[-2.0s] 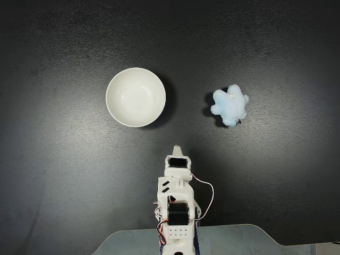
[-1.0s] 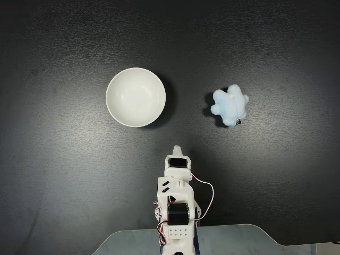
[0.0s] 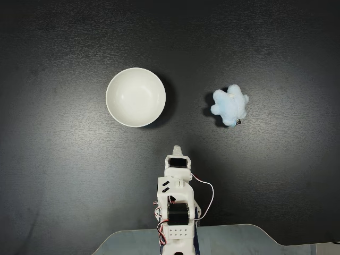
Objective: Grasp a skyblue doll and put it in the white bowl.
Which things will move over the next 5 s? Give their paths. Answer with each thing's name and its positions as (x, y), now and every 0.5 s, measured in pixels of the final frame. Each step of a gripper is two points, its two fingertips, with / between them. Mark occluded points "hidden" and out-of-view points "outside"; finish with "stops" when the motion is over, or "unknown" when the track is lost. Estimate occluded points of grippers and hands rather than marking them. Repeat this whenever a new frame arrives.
white robot gripper: (177, 147)/(177, 146) (177, 147)/(177, 146) (177, 147)/(177, 146) (177, 145)/(177, 145) (177, 146)/(177, 146) (176, 149)/(176, 148) (194, 135)/(193, 136) (261, 142)/(260, 143) (275, 133)/(273, 134) (259, 119)/(257, 121) (245, 114)/(244, 115)

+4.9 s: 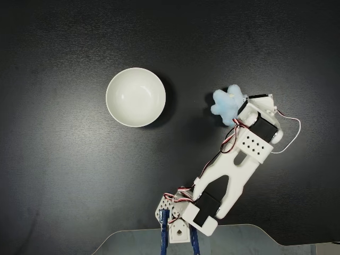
white robot gripper: (249, 114)/(248, 115) (229, 114)/(230, 116) (211, 107)/(229, 118) (203, 95)/(230, 117) (227, 85)/(245, 119) (228, 88)/(245, 121) (222, 89)/(240, 120) (211, 91)/(235, 115) (218, 94)/(239, 116) (228, 83)/(242, 117) (234, 88)/(243, 117)

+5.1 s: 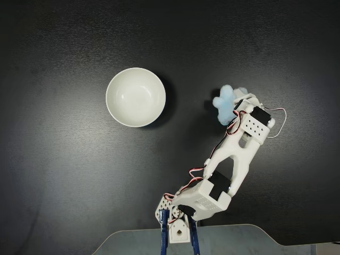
sky-blue plush doll: (232, 105) (232, 114) (226, 121) (206, 126) (177, 113) (150, 108) (124, 109) (119, 101) (124, 96) (135, 89) (139, 89)
white robot gripper: (235, 90)/(243, 117) (240, 110)/(242, 118) (234, 118)/(237, 125) (213, 123)/(216, 130) (181, 109)/(185, 116) (153, 104)/(157, 110) (128, 104)/(132, 110) (123, 95)/(127, 101) (126, 88)/(132, 97) (131, 73)/(141, 91) (132, 49)/(142, 77)

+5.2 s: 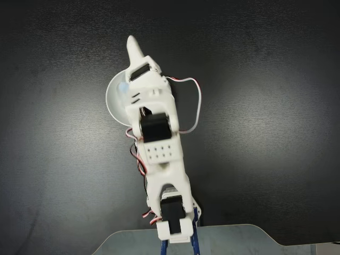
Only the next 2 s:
white robot gripper: (131, 36)/(141, 69) (166, 122)/(168, 137) (172, 141)/(172, 149) (171, 143)/(171, 148) (170, 145)/(170, 148)

